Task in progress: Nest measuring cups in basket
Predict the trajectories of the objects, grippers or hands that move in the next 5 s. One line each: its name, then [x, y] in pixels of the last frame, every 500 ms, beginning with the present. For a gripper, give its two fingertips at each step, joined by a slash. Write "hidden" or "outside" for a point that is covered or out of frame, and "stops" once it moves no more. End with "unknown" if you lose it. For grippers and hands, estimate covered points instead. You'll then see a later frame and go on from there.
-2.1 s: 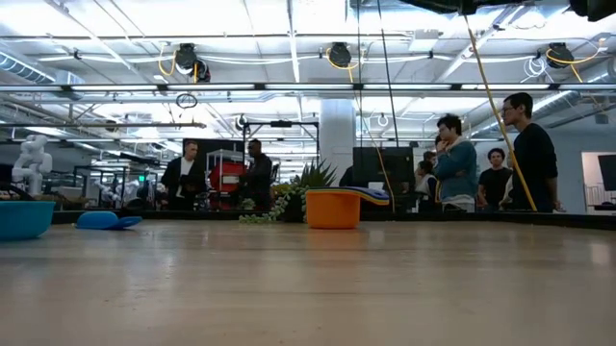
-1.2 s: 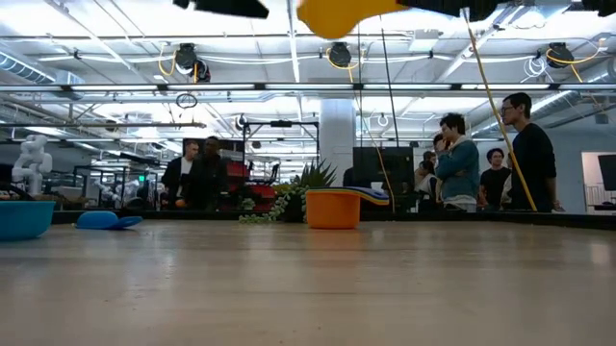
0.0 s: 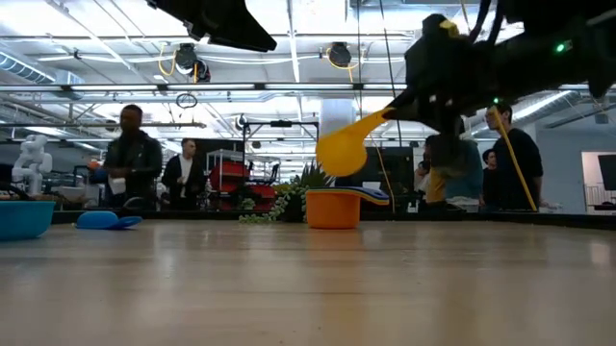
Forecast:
yellow measuring cup: [348, 148] [343, 156] [338, 165] [337, 172] [336, 175] [336, 178] [337, 186] [338, 198] stops
robot's right gripper: [385, 115]/[385, 115] [373, 125]/[373, 125] [372, 132]/[372, 132] [371, 145]/[371, 142] [369, 154]/[369, 140] [370, 165]/[370, 150] [366, 175]/[366, 161] [372, 127]/[379, 124] [377, 173]/[396, 178] [363, 193]/[386, 194] [355, 202]/[372, 202]

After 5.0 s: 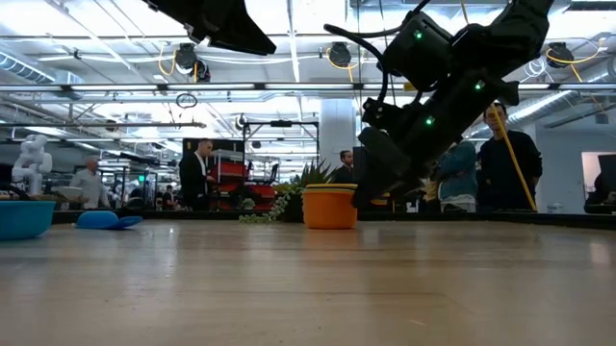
teal measuring cup: [19, 219] [19, 219] [19, 219] [19, 219] [19, 219] [19, 219] [19, 219] [19, 219] [22, 217] [68, 184] [114, 152]
robot's left gripper: [268, 52]/[275, 51] [268, 52]/[275, 51] [258, 72]/[264, 72] [222, 89]/[221, 86] [152, 71]/[134, 64] [57, 112]/outside outside outside outside outside [70, 178]/[68, 179]
robot's right gripper: [355, 202]/[372, 202] [360, 202]/[368, 202] [355, 191]/[373, 192] [372, 125]/[381, 131] [387, 97]/[390, 110] [412, 38]/[405, 78] [412, 6]/[399, 57] [412, 2]/[397, 51] [412, 2]/[397, 50] [412, 1]/[397, 50] outside/[371, 7]

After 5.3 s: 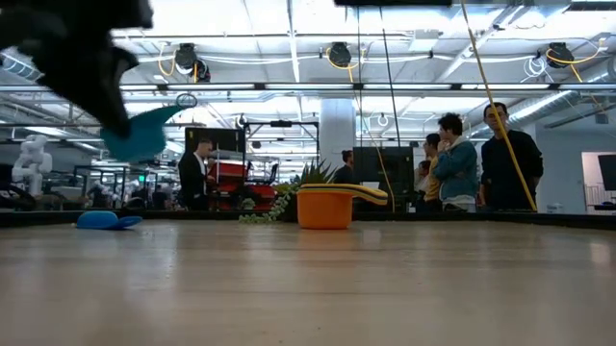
teal measuring cup: [139, 135] [214, 83] [234, 78] [237, 76] [240, 75] [241, 76] [245, 79] [265, 91] [296, 106] [318, 120] [323, 127]
robot's left gripper: [126, 137]/[125, 137] [215, 77]/[215, 76] [223, 78]/[223, 76] [227, 73]/[227, 71] [232, 73]/[232, 72] [233, 72]/[232, 71] [235, 74]/[234, 69] [242, 75]/[242, 62] [236, 52]/[238, 37] stops
robot's right gripper: outside [320, 23]/outside [307, 30]/outside [292, 30]/outside [287, 23]/[283, 2] [286, 22]/[284, 14] [287, 25]/[287, 24] [307, 41]/[307, 41] [334, 60]/[334, 59] [366, 82]/[366, 81] [364, 73]/[364, 73]

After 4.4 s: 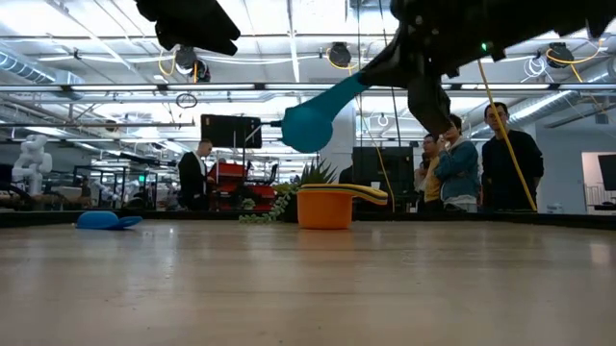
teal measuring cup: [317, 119] [322, 126] [327, 132] [330, 144] [332, 161] [332, 168] [332, 170] [333, 174] [334, 176] [335, 180] [336, 193]
robot's right gripper: [361, 80]/[361, 80] [364, 66]/[364, 65] [367, 98]/[367, 98] [364, 120]/[364, 120] [364, 128]/[364, 128] [364, 139]/[364, 136] [358, 144]/[359, 131] [361, 160]/[363, 144] [363, 167]/[366, 153] [368, 173]/[371, 163] [372, 183]/[374, 175]

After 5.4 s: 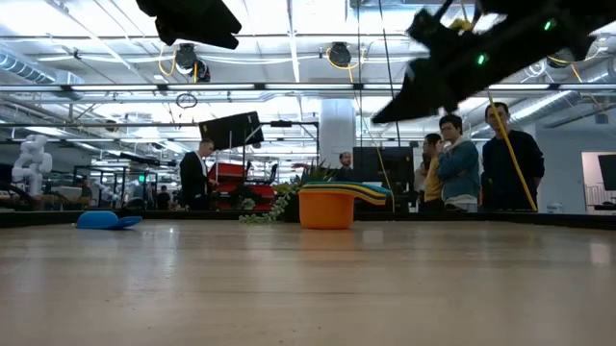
red measuring cup: hidden hidden hidden hidden hidden hidden hidden [6, 171] [96, 107] [186, 44] [262, 3]
robot's left gripper: [238, 46]/[239, 31] [195, 74]/[191, 63] [47, 58]/outside outside outside outside outside outside [110, 99]/[94, 91] [227, 24]/[228, 14] [256, 37]/[263, 37]
robot's right gripper: [374, 122]/[380, 121] [410, 68]/[406, 76] [415, 64]/[408, 73] [420, 60]/[411, 70] [419, 60]/[411, 70] [419, 60]/[411, 70] [420, 60]/[411, 70] [418, 58]/[410, 68] [355, 27]/[357, 39] [329, 10]/[339, 32] outside

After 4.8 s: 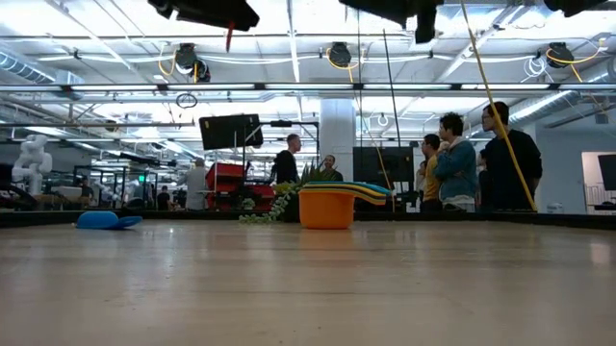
red measuring cup: [241, 6] [269, 8] [271, 12] [273, 17] [275, 27] [272, 33] [269, 28] [269, 51] [278, 89] [399, 174] [539, 219]
robot's left gripper: [251, 26]/[257, 22] [258, 44]/[266, 46] [256, 43]/[263, 47] [250, 42]/[256, 51] [249, 46]/[250, 60] [246, 49]/[247, 64] [246, 46]/[245, 62] [248, 56]/[248, 72] [249, 105]/[245, 117] [271, 164]/[268, 171] [265, 197]/[264, 198]
robot's right gripper: outside/[340, 1] outside outside outside [293, 2]/[306, 19] [297, 17]/[303, 24] [293, 13]/[293, 14] [296, 27]/[296, 27] [316, 81]/[316, 81] [334, 105]/[334, 105] [374, 153]/[374, 154]

